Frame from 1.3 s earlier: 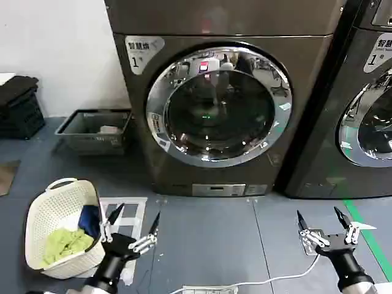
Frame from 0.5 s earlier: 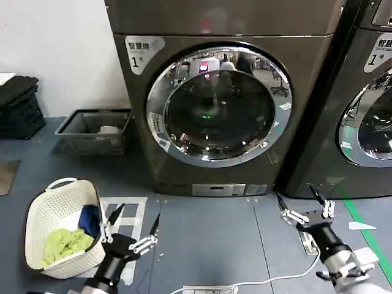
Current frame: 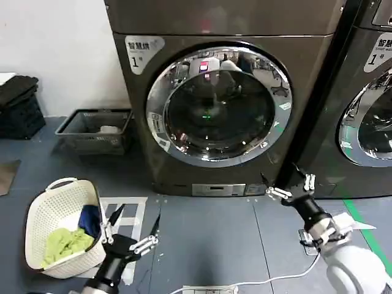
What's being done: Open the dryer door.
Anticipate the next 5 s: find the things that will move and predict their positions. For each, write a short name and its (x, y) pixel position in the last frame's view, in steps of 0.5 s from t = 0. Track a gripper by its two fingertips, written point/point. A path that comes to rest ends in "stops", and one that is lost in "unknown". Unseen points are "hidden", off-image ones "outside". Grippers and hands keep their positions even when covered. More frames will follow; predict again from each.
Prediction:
right gripper: (260, 172)/(293, 163) (249, 162)/(279, 151) (238, 152)/(266, 139) (227, 142)/(253, 127) (215, 133)/(240, 119) (203, 132)/(228, 118) (191, 132)/(216, 118) (181, 132)/(206, 118) (172, 130)/(197, 116) (164, 129)/(189, 115) (157, 130)/(181, 116)

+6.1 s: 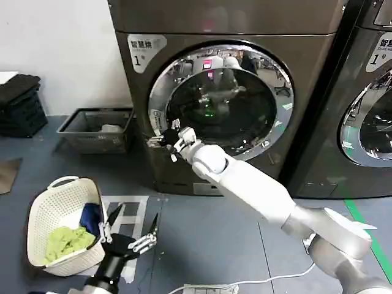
round glass dryer door: (219, 106) (218, 108) (217, 110) (216, 112) (216, 118) (214, 124) (215, 131) (224, 140) (238, 149) (252, 156) (266, 162)
left gripper: (123, 203)/(158, 213) (123, 203)/(158, 212) (123, 203)/(158, 212) (123, 203)/(158, 211) (119, 200)/(153, 210) (97, 191)/(130, 201) (81, 174)/(113, 182) (98, 157)/(128, 168) (132, 148)/(158, 167) (171, 150)/(192, 176) (212, 155)/(229, 189)
right gripper: (140, 133)/(164, 118) (140, 140)/(163, 122) (140, 146)/(161, 126) (140, 153)/(160, 130) (148, 175)/(162, 145) (151, 193)/(165, 158) (157, 211)/(170, 172) (177, 230)/(188, 187) (203, 250)/(212, 198) (233, 254)/(241, 201) (265, 247)/(273, 200)

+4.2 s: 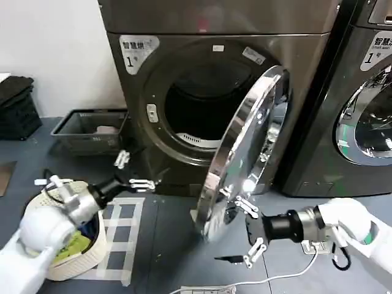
round glass dryer door: (243, 153) (257, 158) (271, 164) (307, 174) (329, 177) (339, 175) (348, 170) (356, 165) (362, 160) (364, 152) (364, 149)
left gripper: (146, 147)/(170, 168) (187, 152)/(207, 181) (229, 157)/(244, 194) (256, 160)/(270, 197) (277, 158)/(289, 195) (290, 152)/(302, 189) (300, 146)/(313, 181) (310, 140)/(324, 173) (320, 137)/(337, 169) (321, 137)/(339, 167) (301, 141)/(319, 170)
right gripper: (214, 258)/(221, 202) (246, 251)/(254, 201) (277, 244)/(286, 200) outside outside outside outside outside outside outside outside

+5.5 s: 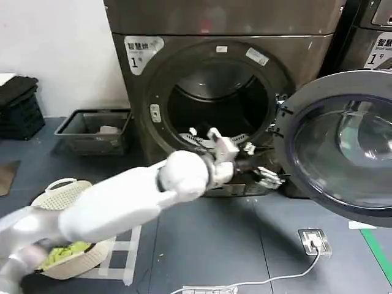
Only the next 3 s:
left gripper: (272, 148)/(290, 175) (189, 162)/(206, 174) (126, 164)/(146, 172) (98, 184)/(115, 188) (70, 203)/(85, 205) (54, 214)/(66, 214) (54, 212)/(67, 212)

